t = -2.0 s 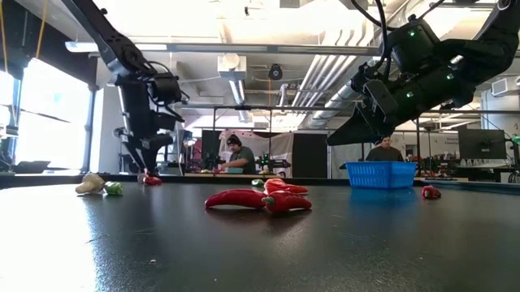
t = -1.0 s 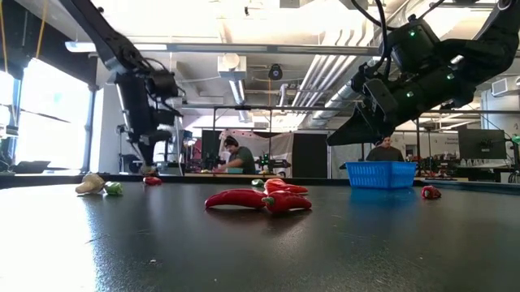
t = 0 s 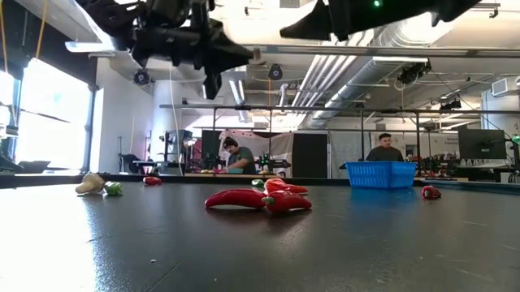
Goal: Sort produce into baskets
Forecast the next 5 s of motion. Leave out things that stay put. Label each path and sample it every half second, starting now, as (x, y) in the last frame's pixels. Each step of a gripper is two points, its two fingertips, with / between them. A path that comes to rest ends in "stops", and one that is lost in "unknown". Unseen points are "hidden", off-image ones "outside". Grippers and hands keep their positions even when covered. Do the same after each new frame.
small garlic bulb: (257, 58) (287, 34) (292, 36) hidden hidden hidden hidden hidden hidden hidden hidden
garlic bulb with stem: (91, 184) (91, 184) (91, 184) (91, 184) (91, 184) (91, 184) (91, 184) (92, 184) (93, 184) (93, 184) (122, 164)
left gripper: (252, 59)/(254, 54) (281, 35)/(284, 30) (285, 38)/(288, 33) (285, 71)/(287, 59) (282, 77)/(284, 68) (258, 78)/(259, 72) (187, 99)/(190, 95) (141, 128)/(148, 125) (113, 162)/(124, 160) (92, 183)/(105, 181) (116, 164)/(126, 160)
right gripper: (282, 36)/(279, 31) (278, 25)/(275, 19) (283, 30)/(279, 25) (304, 16)/(300, 9) outside outside outside outside outside (450, 130)/(443, 127) (412, 114)/(407, 106)

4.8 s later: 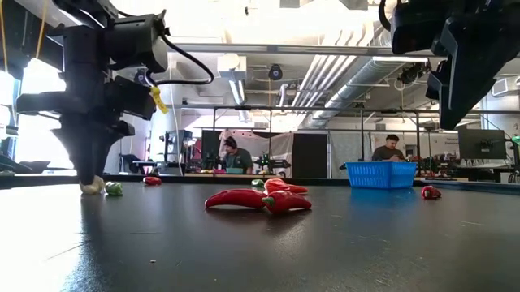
garlic bulb with stem: (92, 185) (166, 132) (233, 81) (270, 45) (277, 43) (275, 48) (274, 49) (274, 47) (292, 45) (355, 49) hidden
left gripper: (87, 186)/(98, 182) (159, 132)/(167, 127) (227, 85)/(232, 77) (265, 52)/(268, 43) (272, 51)/(274, 41) (271, 56)/(273, 45) (270, 57)/(272, 46) (272, 57)/(271, 45) (277, 63)/(271, 47) (276, 70)/(269, 55) (276, 71)/(270, 57)
right gripper: (448, 130)/(441, 127) (358, 89)/(356, 76) (305, 47)/(302, 36) (286, 29)/(284, 18) (281, 40)/(278, 30) (272, 41)/(269, 33) (268, 42)/(264, 35) (268, 44)/(264, 37) (284, 43)/(280, 37) (345, 50)/(340, 45) outside

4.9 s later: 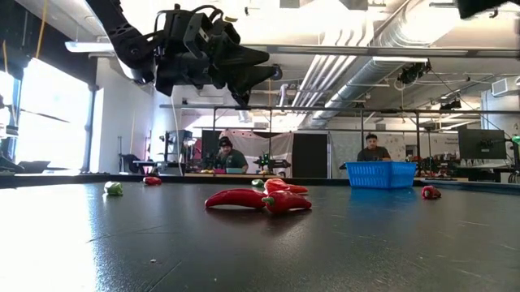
bright red pepper: (281, 188) (281, 188) (281, 188) (281, 188) (281, 188) (286, 181) (299, 164) (307, 154) hidden hidden hidden
left gripper: (276, 70)/(270, 56) (275, 74)/(271, 63) (271, 78)/(268, 69) (261, 81)/(259, 74) (251, 85)/(249, 78) (245, 87)/(244, 81) stops
right gripper: outside outside outside outside outside (294, 176)/(278, 165) (305, 161)/(293, 154) (311, 152)/(302, 148) outside outside outside

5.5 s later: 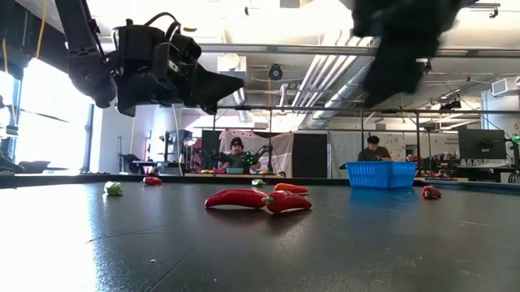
long red chili pepper: (237, 198) (237, 198) (237, 198) (221, 198) (272, 150) (338, 139) (376, 163) hidden hidden hidden hidden
left gripper: (244, 85)/(243, 79) (242, 88)/(241, 82) (242, 90)/(241, 84) (243, 91)/(242, 85) (243, 92)/(242, 86) (244, 94)/(243, 88) (240, 119)/(240, 114) (233, 148)/(235, 144) (167, 162)/(181, 160) (115, 177)/(131, 174) (96, 194)/(108, 190)
right gripper: (367, 107)/(362, 88) (292, 144)/(287, 125) (249, 182)/(241, 163) (234, 206)/(226, 198) (282, 155)/(277, 150) (344, 141)/(340, 138) (381, 164)/(377, 162) (393, 175)/(386, 174) (391, 168)/(379, 166) (378, 148)/(368, 147) (363, 128)/(357, 128)

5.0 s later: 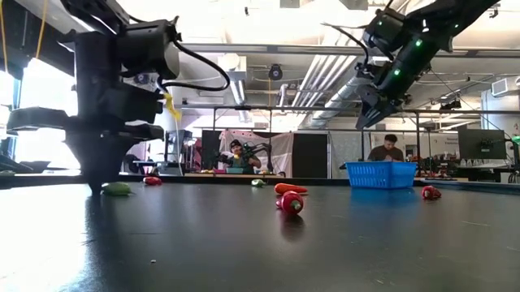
green pepper: (115, 189) (208, 145) (251, 81) (269, 47) (287, 56) (302, 65) hidden hidden hidden hidden hidden
left gripper: (96, 194)/(108, 190) (193, 149)/(201, 145) (245, 95)/(248, 90) (269, 61)/(271, 56) (280, 74)/(282, 69) (282, 92)/(284, 86) (288, 90)/(290, 83) (293, 88)/(294, 81) (290, 94)/(291, 87) (281, 106)/(281, 99) (281, 105)/(281, 98)
right gripper: (363, 128)/(357, 128) (328, 114)/(323, 108) (292, 76)/(287, 65) (268, 43)/(264, 30) (279, 49)/(274, 41) (304, 71)/(299, 66) (350, 127)/(342, 125) (384, 169)/(374, 168) (381, 150)/(372, 150) (412, 143)/(403, 143) (444, 177)/(422, 173)

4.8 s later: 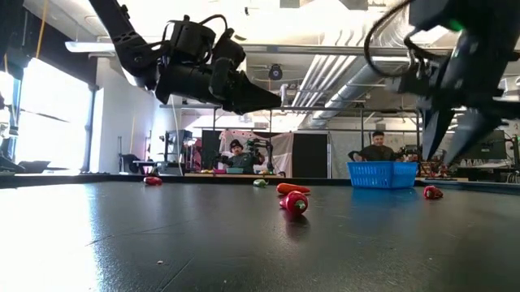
small dark red pepper: (432, 192) (431, 192) (421, 178) hidden hidden hidden hidden hidden hidden hidden hidden
orange carrot: (292, 189) (292, 189) (292, 189) (292, 189) (292, 189) (292, 189) (292, 189) (298, 180) (313, 157) (366, 134) (385, 147)
left gripper: (281, 105)/(281, 98) (281, 105)/(281, 98) (280, 108)/(279, 102) (276, 122)/(278, 115) (272, 137)/(277, 128) (271, 144)/(276, 138) (275, 169)/(281, 163) (291, 184)/(296, 179) (307, 159)/(313, 154) (361, 139)/(366, 133) (379, 147)/(383, 143)
right gripper: (446, 165)/(426, 161) (440, 195)/(416, 192) (423, 176)/(410, 178) (407, 172)/(396, 173) (392, 169)/(382, 168) (388, 154)/(374, 152) (371, 125)/(361, 124) (360, 113)/(351, 111) (362, 105)/(352, 103) (357, 90)/(346, 88) (360, 86)/(350, 83)

